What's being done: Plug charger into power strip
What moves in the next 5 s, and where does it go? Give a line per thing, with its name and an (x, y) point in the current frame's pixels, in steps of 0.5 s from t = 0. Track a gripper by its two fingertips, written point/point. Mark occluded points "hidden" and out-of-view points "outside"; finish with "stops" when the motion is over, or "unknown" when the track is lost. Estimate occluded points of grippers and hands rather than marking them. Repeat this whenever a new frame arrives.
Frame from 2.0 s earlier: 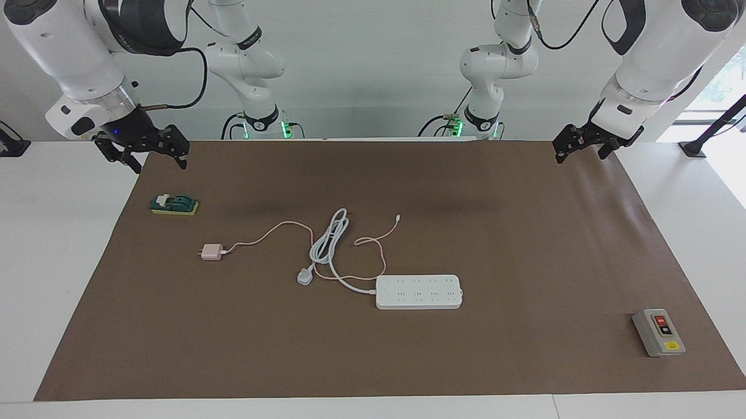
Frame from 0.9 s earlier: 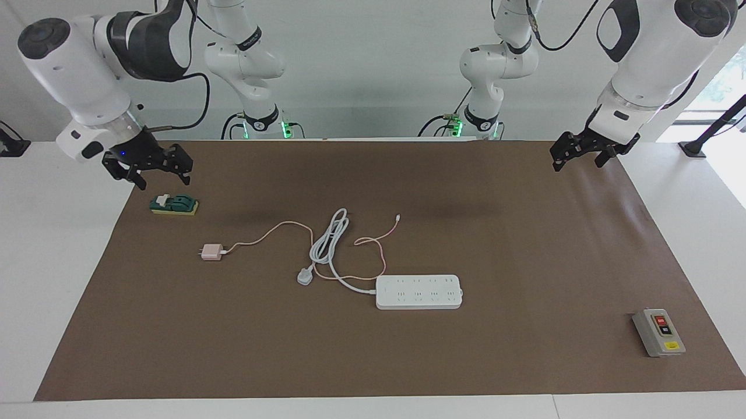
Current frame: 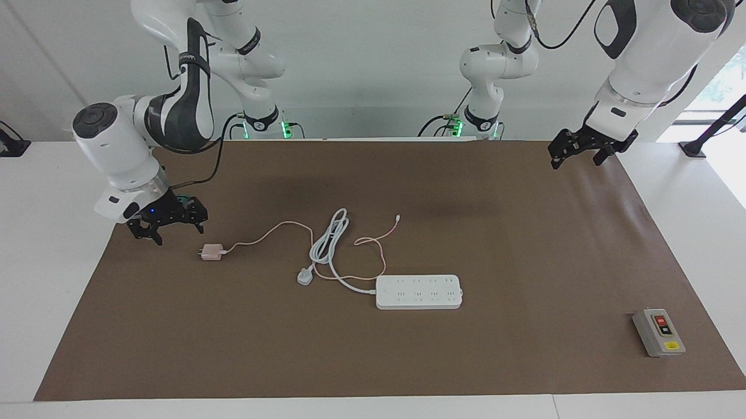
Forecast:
robot's left gripper: (556, 164)/(595, 161) (553, 165)/(592, 162) (538, 168)/(574, 168) (539, 168)/(567, 170) (531, 176)/(549, 181) (510, 186)/(515, 192) (501, 192)/(497, 201) (478, 207)/(470, 219) (473, 215)/(465, 229) (466, 214)/(457, 231) (465, 213)/(456, 231)
robot's right gripper: (162, 242)/(200, 231) (167, 233)/(199, 241) (170, 227)/(191, 246) (171, 223)/(183, 247) (177, 214)/(175, 241) (192, 219)/(183, 248) (199, 232)/(194, 262) (205, 238)/(200, 268) (212, 238)/(207, 267) stops

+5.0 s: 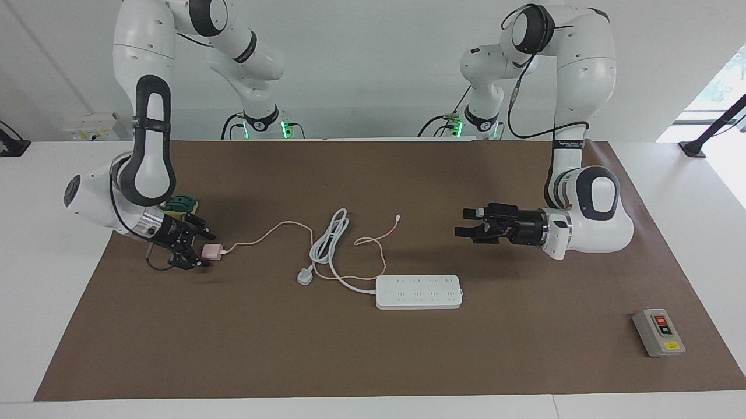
pink charger with cable: (211, 251) (212, 250) (216, 251) (237, 247) (292, 232) (340, 219) (346, 222) (365, 237) (377, 235) stops
robot's left gripper: (465, 213)/(457, 231) (461, 212)/(453, 230) (460, 213)/(453, 230) (460, 212)/(452, 230) (450, 210)/(443, 228) (426, 210)/(421, 231) (401, 209)/(399, 229) (392, 213)/(390, 232) (392, 222)/(391, 240) (392, 221)/(391, 241) (384, 220)/(384, 239)
robot's right gripper: (213, 239)/(207, 264) (214, 246)/(211, 259) (215, 248)/(213, 262) (256, 238)/(257, 252) (302, 224)/(304, 239) (336, 214)/(338, 229) (342, 217)/(343, 233) (363, 233)/(364, 249) (371, 229)/(373, 245) stops

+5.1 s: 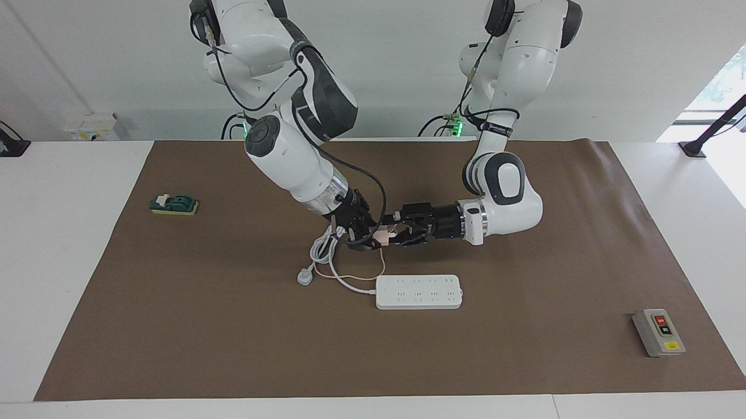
pink charger with cable: (380, 236) (380, 236) (381, 236) (381, 236) (382, 237) (397, 236) (430, 241) (456, 253) (465, 260) (464, 266) (461, 273)
robot's left gripper: (384, 221)/(384, 239) (381, 225)/(381, 237) (380, 233)/(380, 233) (380, 233)/(380, 233) (384, 234)/(384, 235) (399, 233)/(399, 234) (443, 238)/(444, 238) (460, 252)/(460, 253) (469, 258)/(470, 259) (468, 265)/(469, 266) (465, 272)/(465, 273)
robot's right gripper: (375, 230)/(376, 246) (375, 230)/(376, 246) (375, 229)/(376, 246) (375, 229)/(376, 246) (371, 221)/(373, 252) (339, 229)/(340, 263) (266, 231)/(281, 255) (213, 216)/(243, 226) (190, 202)/(226, 205) (174, 203)/(212, 207) (179, 180)/(216, 183)

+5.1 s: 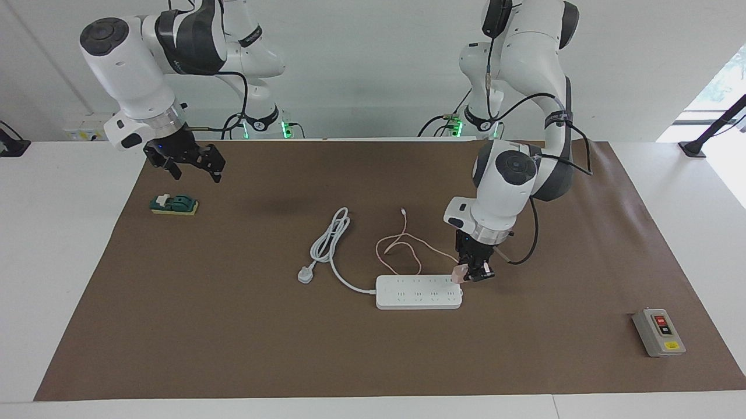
robot's right gripper: (180, 178)/(217, 181) (174, 171)/(211, 174) (163, 170)/(200, 174) (162, 170)/(200, 174) (156, 168)/(195, 173) stops

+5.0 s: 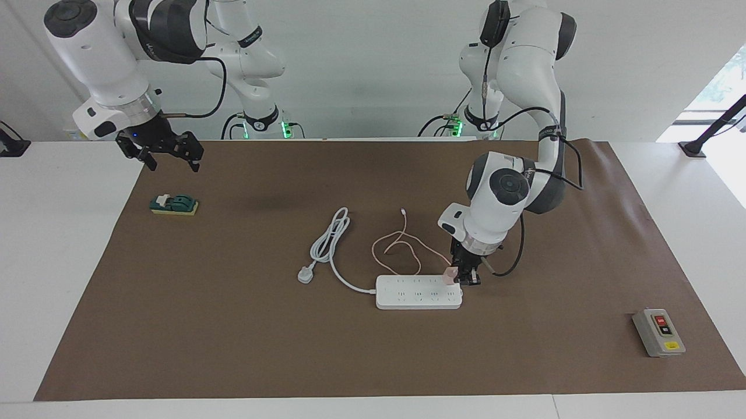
robot's left gripper: (456, 276)/(456, 277) (455, 276)/(456, 277) (453, 277)/(453, 278) (453, 277)/(453, 278) (454, 277)/(454, 278) (452, 279)/(453, 280) (452, 280)/(452, 280) (451, 269)/(456, 292) (440, 259)/(453, 290) (452, 213)/(475, 242) (502, 165)/(540, 181)

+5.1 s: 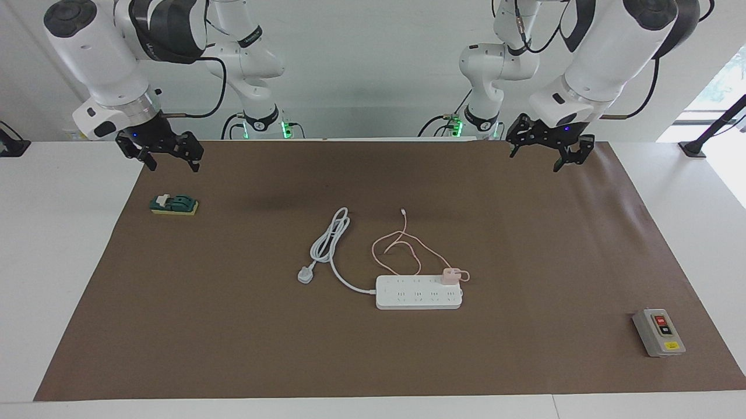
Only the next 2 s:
robot's left gripper: (513, 155)/(553, 168) (527, 153)/(566, 153) (529, 144)/(567, 143) (535, 146)/(573, 143) (544, 148)/(582, 145)

